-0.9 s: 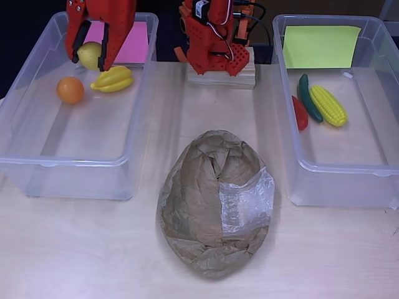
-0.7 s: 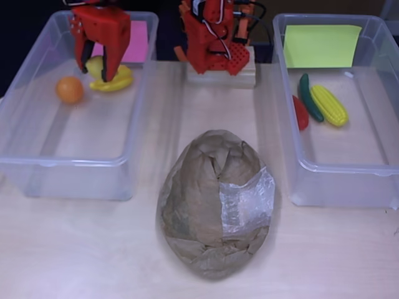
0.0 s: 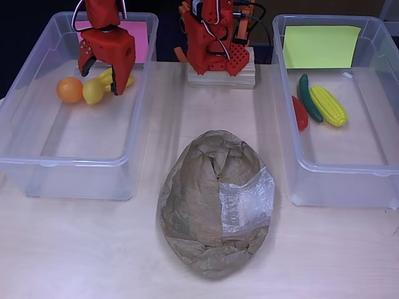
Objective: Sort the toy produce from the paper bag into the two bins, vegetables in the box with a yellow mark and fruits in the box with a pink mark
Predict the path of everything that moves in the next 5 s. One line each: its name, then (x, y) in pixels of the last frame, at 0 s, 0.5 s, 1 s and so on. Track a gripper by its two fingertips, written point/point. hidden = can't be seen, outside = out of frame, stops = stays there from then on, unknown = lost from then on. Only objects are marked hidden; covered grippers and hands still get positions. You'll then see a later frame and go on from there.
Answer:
gripper: (118, 93)/(91, 80) (133, 86)/(118, 83) (203, 112)/(203, 112) (209, 114)/(209, 114) (211, 121)/(211, 121) (216, 116)/(216, 116) stops

